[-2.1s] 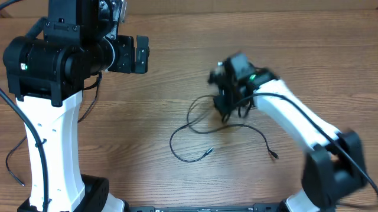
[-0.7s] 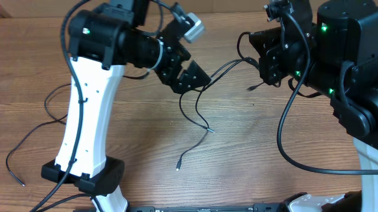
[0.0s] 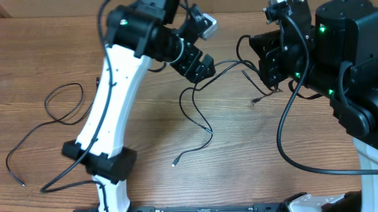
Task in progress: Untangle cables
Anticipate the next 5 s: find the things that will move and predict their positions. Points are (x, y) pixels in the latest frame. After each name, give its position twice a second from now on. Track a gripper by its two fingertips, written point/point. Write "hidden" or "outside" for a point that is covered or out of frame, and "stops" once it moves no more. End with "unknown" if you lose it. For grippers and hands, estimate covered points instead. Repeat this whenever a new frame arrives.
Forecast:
thin black USB cable: (219, 104) (216, 97) (89, 44) (68, 100) (136, 58) (168, 94) stops
thick black cable with silver plug: (229, 81) (225, 71) (313, 53) (334, 29) (279, 69) (282, 47) (229, 78) (240, 81) (250, 82) (259, 79) (258, 82)
robot's left gripper: (195, 57)/(215, 73) (178, 66)/(179, 66) (27, 65)/(27, 65) (61, 50)/(61, 50) (115, 42)/(115, 42) (161, 41)/(188, 48) (195, 37)/(213, 54) (207, 38)/(219, 58) (220, 48)/(232, 67) (226, 50)/(239, 71) (229, 53)/(243, 72)
robot's right gripper: (252, 41)/(252, 41) (257, 37)/(257, 37) outside (357, 13)/(357, 13) (314, 19)/(314, 19) (285, 28)/(285, 28) (251, 40)/(251, 40) (267, 48)/(267, 48) (266, 50)/(266, 50) (268, 52)/(268, 52) (268, 54)/(268, 54)

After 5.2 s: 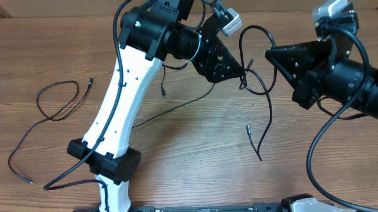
thick black cable with silver plug: (258, 82) (255, 79) (256, 77) (257, 74) (258, 75) (256, 76) (255, 76) (252, 86) (255, 87) (252, 79) (254, 81)
robot's left gripper: (228, 53)/(243, 72) (221, 50)/(237, 67) (216, 50)/(232, 65) (215, 52)/(231, 68) (225, 58)/(241, 77) (220, 55)/(239, 74) (223, 50)/(240, 68) (238, 56)/(238, 56) (215, 53)/(215, 53) (226, 31)/(232, 34) (226, 21)/(238, 22)
robot's right gripper: (269, 53)/(269, 53) (267, 44)/(267, 44) (267, 42)/(267, 42) (269, 40)/(269, 40) (268, 42)/(268, 42) (268, 42)/(268, 42) (265, 45)/(266, 45) (268, 60)/(268, 60) (269, 55)/(269, 55) (265, 49)/(265, 49) (265, 50)/(265, 50)

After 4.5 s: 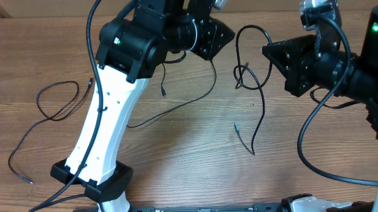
thick black cable with silver plug: (252, 79) (254, 81) (256, 76) (263, 70) (266, 66) (256, 70) (253, 72) (235, 74) (202, 63) (170, 52) (140, 43)
robot's left gripper: (226, 31)/(232, 34) (226, 21)/(238, 22) (226, 25)/(240, 25) (225, 24)/(242, 31) (229, 25)/(248, 35) (247, 31)/(247, 31) (238, 25)/(253, 34) (233, 28)/(233, 28) (158, 11)/(158, 11) (123, 21)/(123, 20) (115, 19)/(115, 19)
robot's right gripper: (265, 49)/(265, 49) (265, 50)/(265, 50) (267, 34)/(267, 34) (278, 24)/(278, 24) (284, 24)/(284, 24) (271, 35)/(271, 35) (263, 39)/(263, 39) (244, 53)/(274, 34) (218, 58)/(242, 43) (186, 57)/(202, 39) (161, 26)/(182, 7)

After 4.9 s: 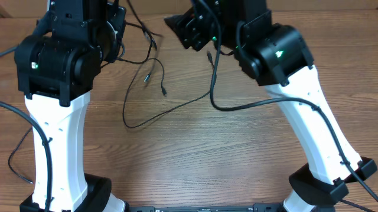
thick black cable with silver plug: (139, 41) (147, 48) (146, 34) (140, 20) (140, 35) (164, 16) (143, 35) (122, 53) (119, 65) (145, 65) (163, 59)
robot's left gripper: (114, 20)/(114, 20) (122, 18)/(122, 18) (122, 7)/(121, 6) outside outside outside outside outside (186, 12)/(186, 12) (159, 16)/(159, 16) outside
robot's right gripper: (167, 22)/(188, 3) (156, 38)/(174, 21) (159, 42)/(176, 24) (170, 54)/(184, 39) (207, 23)/(230, 7) (221, 26)/(246, 10) (224, 29)/(249, 14) (224, 31)/(250, 16) (226, 36)/(251, 21) (229, 37)/(255, 22) (214, 49)/(235, 31)

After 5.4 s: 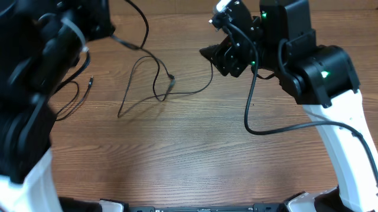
thin black USB cable: (162, 83) (163, 85) (163, 85) (163, 86) (170, 86) (188, 85) (201, 94) (199, 121) stops
thick black cable with silver plug: (142, 50) (139, 50) (136, 50) (129, 53) (142, 65) (193, 82) (244, 102) (273, 84) (278, 23) (303, 26) (309, 36)
robot's left gripper: outside outside outside outside (26, 36)/(27, 35) outside/(3, 46) (67, 36)/(112, 20) (92, 47)/(133, 35) (98, 45)/(133, 36) (90, 39)/(127, 32) (99, 43)/(134, 37)
robot's right gripper: (203, 51)/(220, 31) (158, 82)/(167, 61) (148, 87)/(155, 69) (144, 67)/(144, 67) (208, 31)/(208, 31) (291, 11)/(291, 11) (288, 33)/(288, 32) outside outside outside outside

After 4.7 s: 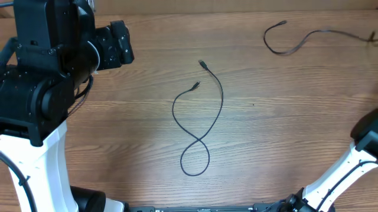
thick black cable with silver plug: (322, 38) (301, 35) (301, 38) (301, 38) (301, 38) (301, 38) (301, 38) (301, 38) (300, 39) (317, 34) (359, 30)
robot's left gripper: (90, 40)/(127, 34) (104, 47)/(138, 41) (105, 49)/(138, 43) (105, 49)/(138, 44) (104, 53)/(138, 49) (105, 53)/(137, 49) (105, 53)/(137, 49) (106, 53)/(137, 49) (106, 53)/(137, 50) (109, 59)/(139, 56) (116, 55)/(146, 52)
robot's right gripper: outside (353, 25)/(369, 35) outside/(361, 12) outside (236, 16)/(246, 38) (239, 23)/(250, 43) (238, 25)/(249, 41) (242, 37)/(242, 37) (239, 41)/(239, 41) outside outside

